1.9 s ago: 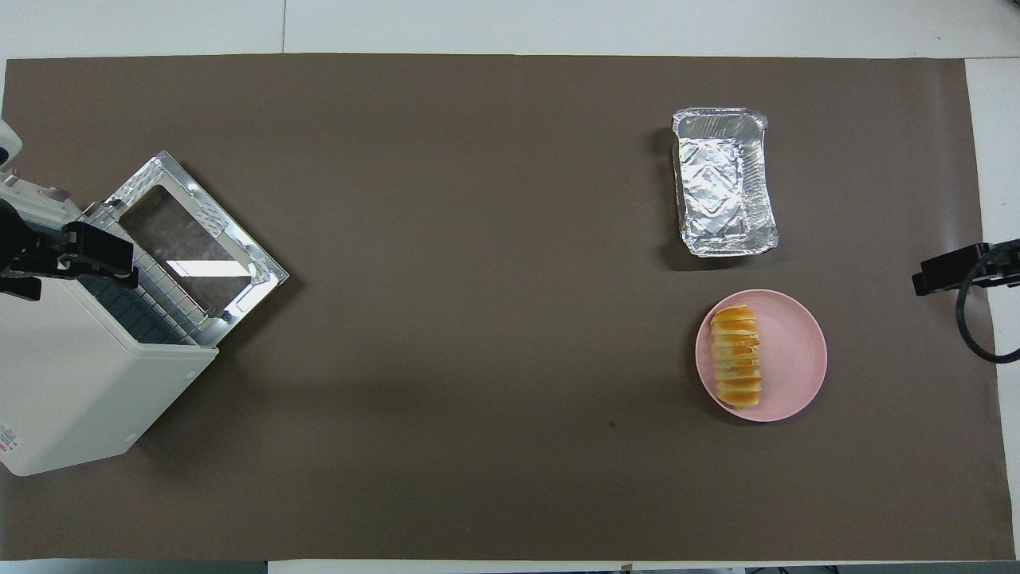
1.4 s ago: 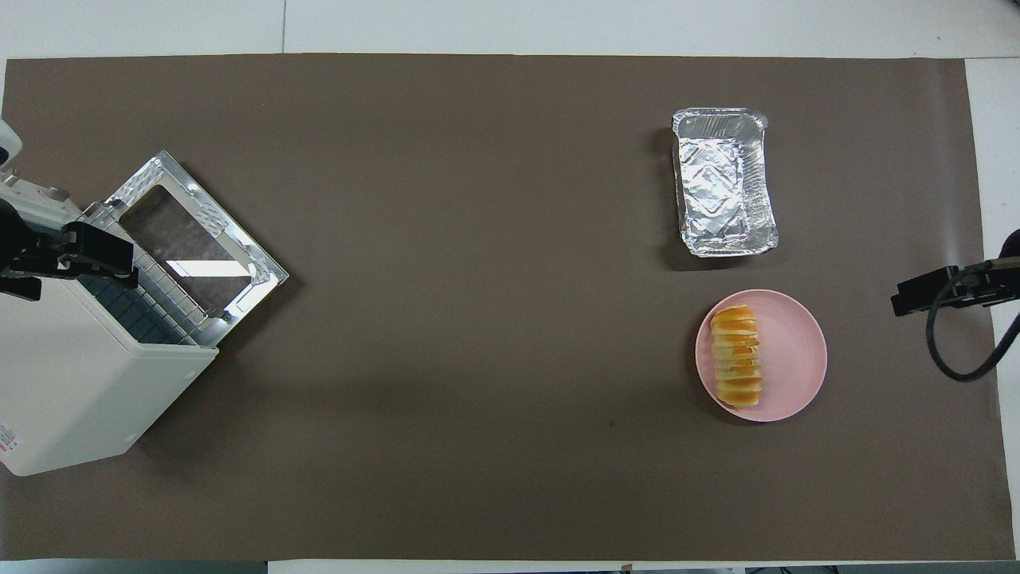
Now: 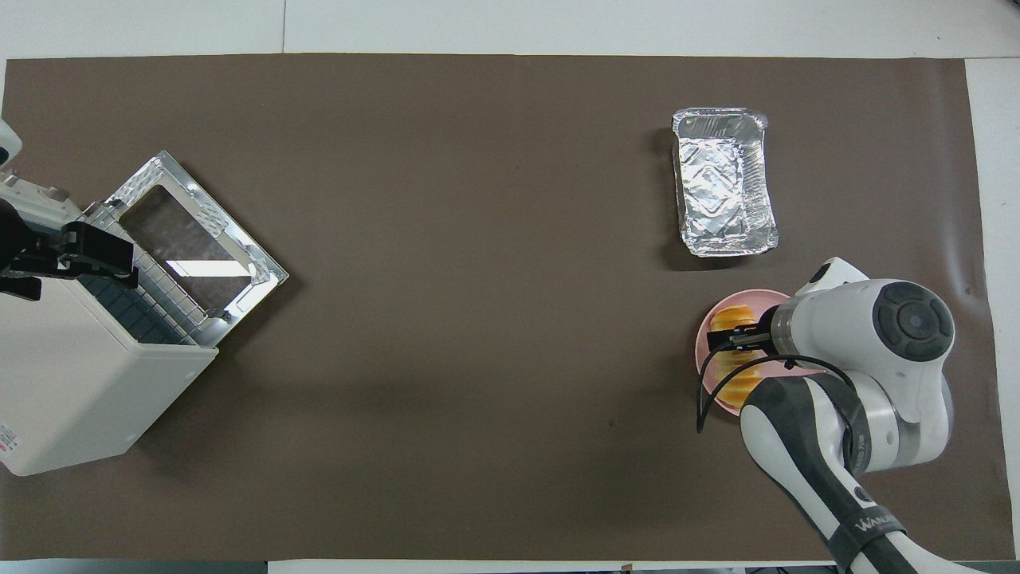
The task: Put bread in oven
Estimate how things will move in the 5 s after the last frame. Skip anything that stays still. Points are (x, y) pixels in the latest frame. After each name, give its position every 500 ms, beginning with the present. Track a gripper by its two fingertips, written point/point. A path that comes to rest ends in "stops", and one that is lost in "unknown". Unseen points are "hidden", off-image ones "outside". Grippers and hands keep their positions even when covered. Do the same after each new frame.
ridged golden bread loaf: (736, 356) (736, 356) (736, 356) (735, 353) (745, 334) (749, 274) (740, 215) (725, 179) (715, 178) (707, 180) (704, 180)
robot's right gripper: (776, 331)/(719, 338) (765, 333)/(709, 341) (753, 334)/(712, 340) (737, 335)/(726, 337) (745, 324)/(738, 325) (758, 245)/(750, 246) (746, 179)/(738, 180) (729, 167)/(722, 167) (719, 160)/(712, 161) (739, 162)/(700, 165) (786, 155)/(730, 164)

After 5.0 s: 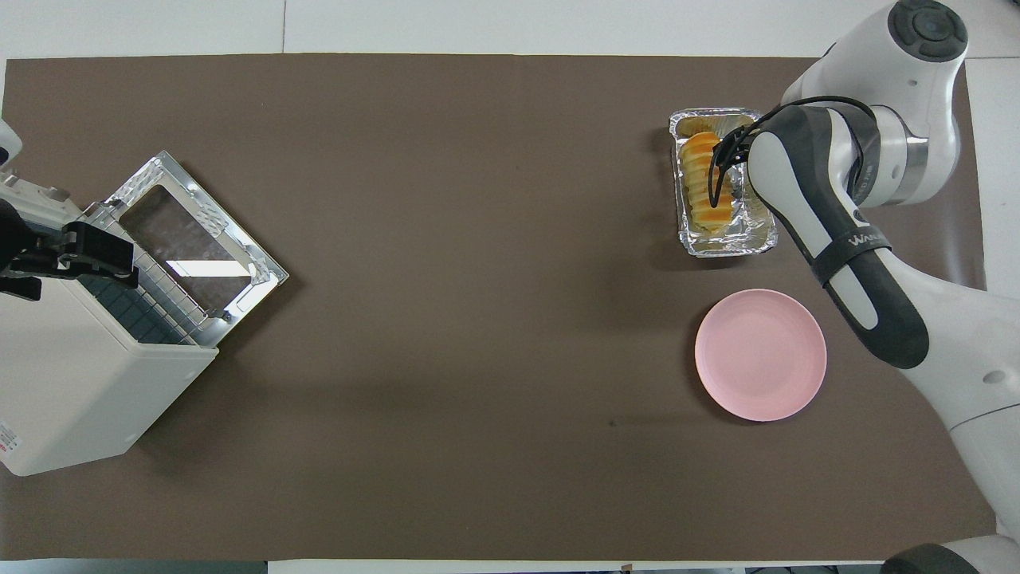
ridged golden bread loaf: (704, 180) (704, 180) (704, 180) (708, 184) (669, 192) (595, 206) (472, 249) (461, 273) stops
aluminium foil tray: (722, 182) (722, 182) (722, 182) (724, 185) (683, 191) (605, 204) (475, 251) (463, 279) stops
robot's left gripper: (126, 276)/(34, 288) (126, 276)/(34, 288) (126, 276)/(34, 288) (126, 276)/(34, 288) (126, 276)/(34, 288) (126, 276)/(34, 288) (126, 276)/(34, 288) (126, 276)/(34, 288) (126, 276)/(34, 288) (127, 275)/(34, 287) (172, 252)/(80, 257)
robot's right gripper: (784, 156)/(727, 164) (789, 157)/(736, 168) (767, 167)/(743, 172) (755, 170)/(754, 170) (751, 171)/(750, 172) (638, 189)/(638, 189) (525, 235)/(525, 235) (508, 264)/(508, 264) (523, 266)/(491, 260) (571, 241)/(513, 223) (717, 193)/(653, 183)

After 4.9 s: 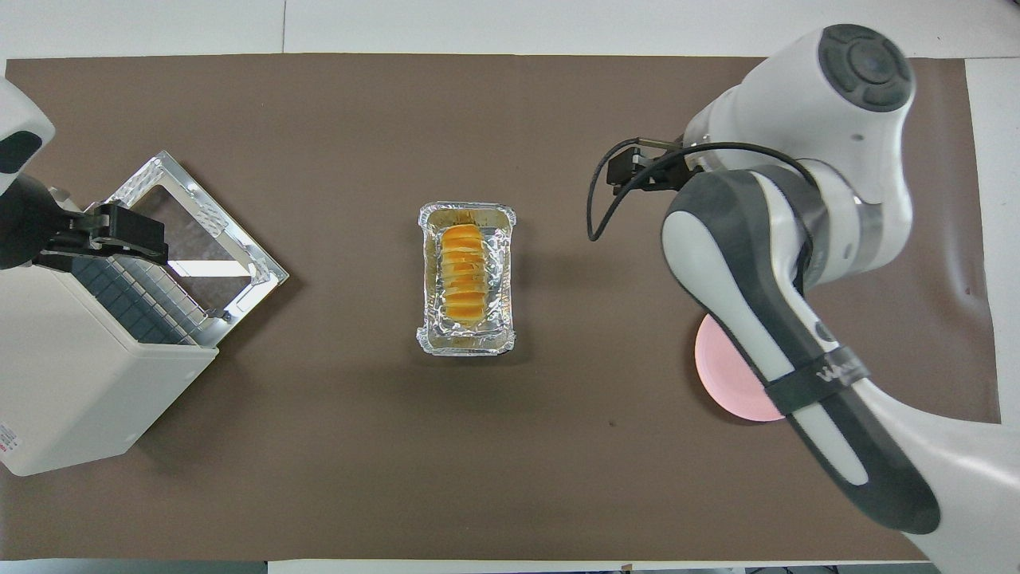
ridged golden bread loaf: (464, 273) (464, 273) (464, 273) (464, 273) (464, 273) (464, 273) (464, 273) (464, 273) hidden (220, 201) (153, 236)
aluminium foil tray: (467, 279) (467, 279) (467, 279) (467, 279) (467, 279) (467, 279) (467, 279) (467, 279) (399, 239) (221, 208) (149, 241)
robot's left gripper: (155, 252)/(63, 260) (247, 228)/(159, 226) (483, 216)/(409, 217) (515, 221)/(449, 219) (530, 266)/(476, 264) (525, 287)/(490, 287) (517, 291)/(494, 291) (505, 294)/(504, 294) (457, 243)/(456, 244) (265, 180)/(264, 181) (183, 208)/(182, 209)
robot's right gripper: (683, 201)/(620, 188) (842, 197)/(776, 198) (942, 216)/(867, 229) (968, 245)/(889, 258) (997, 272)/(911, 284) (1011, 282)/(922, 296) (999, 271)/(912, 283) stops

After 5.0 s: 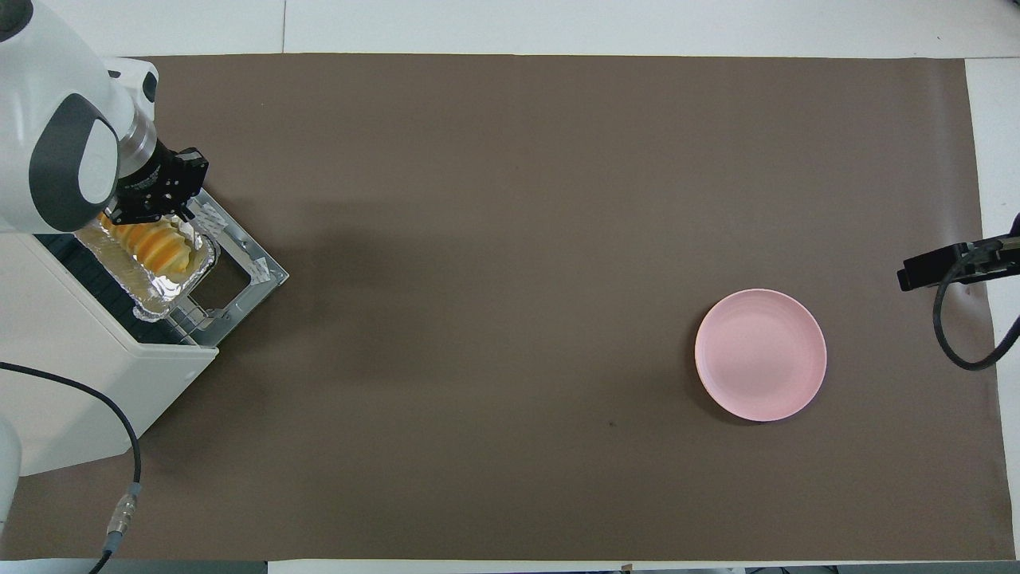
ridged golden bread loaf: (147, 239) (120, 282) (108, 290) (103, 283) stops
aluminium foil tray: (142, 244) (118, 275) (105, 280) (99, 272) stops
robot's left gripper: (183, 214)/(183, 215) (150, 266)/(149, 266) (147, 276)/(146, 277) (136, 266)/(130, 270) (171, 220)/(110, 243) (146, 200)/(64, 206) (103, 273)/(14, 264) (87, 275)/outside (87, 264)/outside (112, 254)/(24, 252) unknown

